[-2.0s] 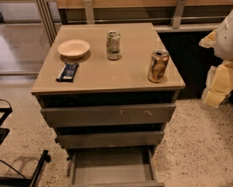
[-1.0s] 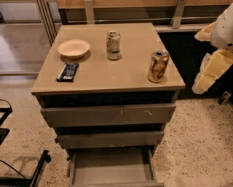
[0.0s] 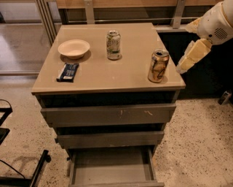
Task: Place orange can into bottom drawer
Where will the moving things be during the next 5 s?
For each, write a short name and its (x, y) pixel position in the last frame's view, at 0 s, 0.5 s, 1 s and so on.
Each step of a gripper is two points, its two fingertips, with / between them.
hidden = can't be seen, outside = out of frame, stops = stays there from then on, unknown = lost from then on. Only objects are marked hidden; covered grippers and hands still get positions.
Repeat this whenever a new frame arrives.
orange soda can: (158, 66) (158, 66) (158, 66) (158, 66) (158, 66) (158, 66) (156, 68) (157, 69) (161, 73) (162, 76) (161, 81)
robot gripper: (178, 71)/(186, 28) (169, 70)/(176, 31) (160, 71)/(167, 35) (155, 75)/(162, 40) (151, 78)/(158, 43) (149, 74)/(154, 49) (148, 70)/(153, 55) (149, 71)/(154, 56) (152, 75)/(157, 59) (154, 79)/(158, 61) (152, 84)/(156, 66)

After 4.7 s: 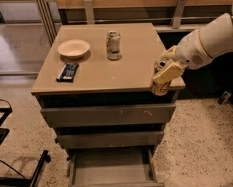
orange soda can: (162, 77) (160, 84) (153, 102) (142, 130) (138, 142) (137, 147) (136, 157) (133, 166) (131, 168) (127, 170) (123, 170)
robot gripper: (153, 79)/(158, 62) (151, 86)/(156, 68) (144, 104)/(148, 88) (134, 133)/(137, 116) (131, 144)/(133, 128) (130, 150)/(132, 134) (130, 161)/(131, 145) (127, 170)/(129, 155) (126, 172)/(127, 157) (122, 175)/(123, 160) (118, 175)/(119, 161)

